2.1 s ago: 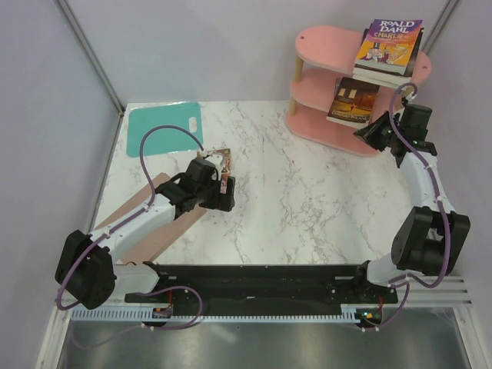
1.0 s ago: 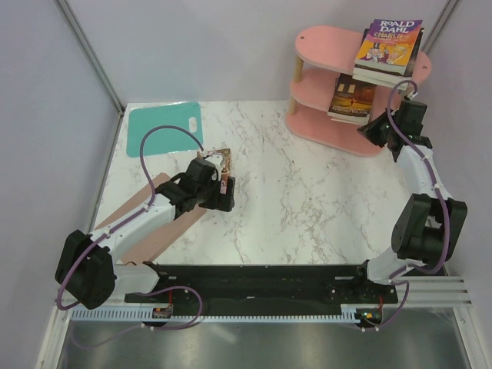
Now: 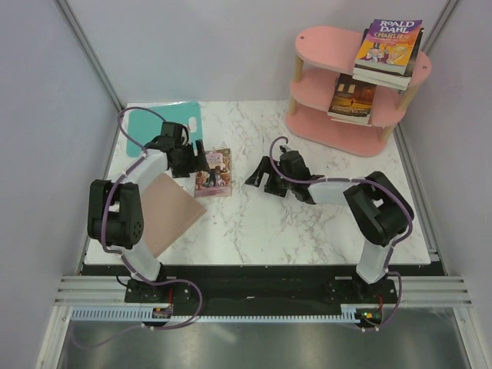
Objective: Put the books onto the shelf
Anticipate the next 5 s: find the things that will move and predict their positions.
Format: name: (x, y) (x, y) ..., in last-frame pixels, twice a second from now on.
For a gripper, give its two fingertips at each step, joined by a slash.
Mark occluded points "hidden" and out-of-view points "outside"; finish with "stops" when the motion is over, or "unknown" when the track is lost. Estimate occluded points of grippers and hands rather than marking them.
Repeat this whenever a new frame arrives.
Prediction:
pink illustrated paperback book: (214, 172) (214, 172) (214, 171) (215, 170) (218, 166) (225, 156) (234, 154) (239, 152) (245, 151) (276, 142) (306, 133)
robot's left gripper: (190, 175)/(209, 170) (194, 181)/(208, 172) (199, 180)/(209, 173) (196, 183)/(210, 173) (204, 184)/(212, 176) (213, 164)/(213, 164) (218, 168)/(218, 168) (221, 160)/(221, 160) (225, 162)/(225, 162) (224, 167)/(226, 165) (215, 191)/(220, 188)
robot's right gripper: (247, 182)/(264, 189) (225, 171)/(238, 180) (225, 177)/(228, 179) (227, 179)/(228, 180) (230, 170)/(231, 171) (233, 173)/(241, 181) (248, 166)/(262, 173) (244, 178)/(258, 182) (241, 183)/(242, 183) (261, 182)/(261, 182) (305, 161)/(306, 162)

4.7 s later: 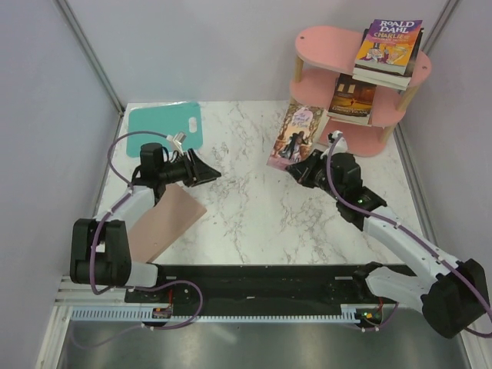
pink illustrated paperback book: (297, 137) (314, 130) (321, 125) (323, 116) (338, 105) (347, 99) (352, 95) (357, 90) (358, 91) (361, 95) (361, 98)
robot's left gripper: (216, 177)/(220, 174) (215, 192)/(221, 188) (219, 202)/(225, 201) (220, 207)/(226, 205) (220, 207)/(226, 205) (221, 208)/(227, 206) (222, 209)/(228, 207) (222, 211)/(228, 209) stops
robot's right gripper: (288, 168)/(288, 168) (309, 153)/(311, 154) (323, 144)/(323, 144) (320, 137)/(321, 137) (336, 128)/(336, 128) (349, 116)/(349, 117) (352, 110)/(352, 111) (358, 105)/(358, 106) (358, 103)/(361, 114) (357, 105)/(363, 119) (359, 110)/(368, 124)

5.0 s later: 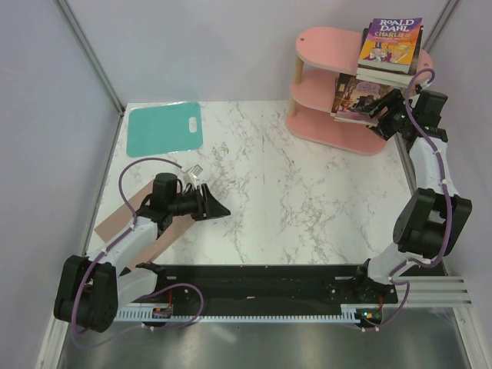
robot's right gripper: (359, 110)/(368, 124) (368, 115)/(371, 118) (369, 114)/(372, 117) (368, 112)/(370, 115) (364, 108)/(366, 110) (361, 107)/(373, 118) (362, 116)/(383, 128) (333, 127)/(343, 128) (317, 114)/(317, 114) (320, 110)/(320, 110) (327, 109)/(327, 109)

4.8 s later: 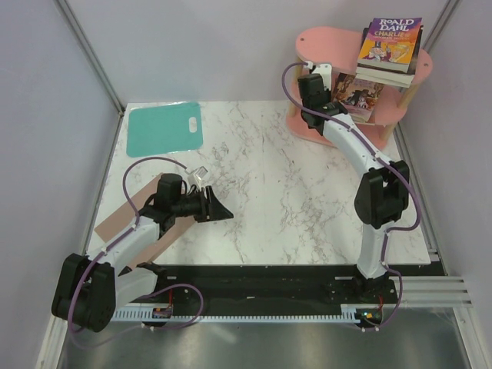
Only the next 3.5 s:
robot's right gripper: (323, 108)/(323, 108) (331, 109)/(331, 109) (332, 114)/(332, 114) (344, 111)/(344, 111) (368, 130)/(368, 130) (351, 132)/(351, 132) (335, 124)/(335, 124) (334, 119)/(334, 119)

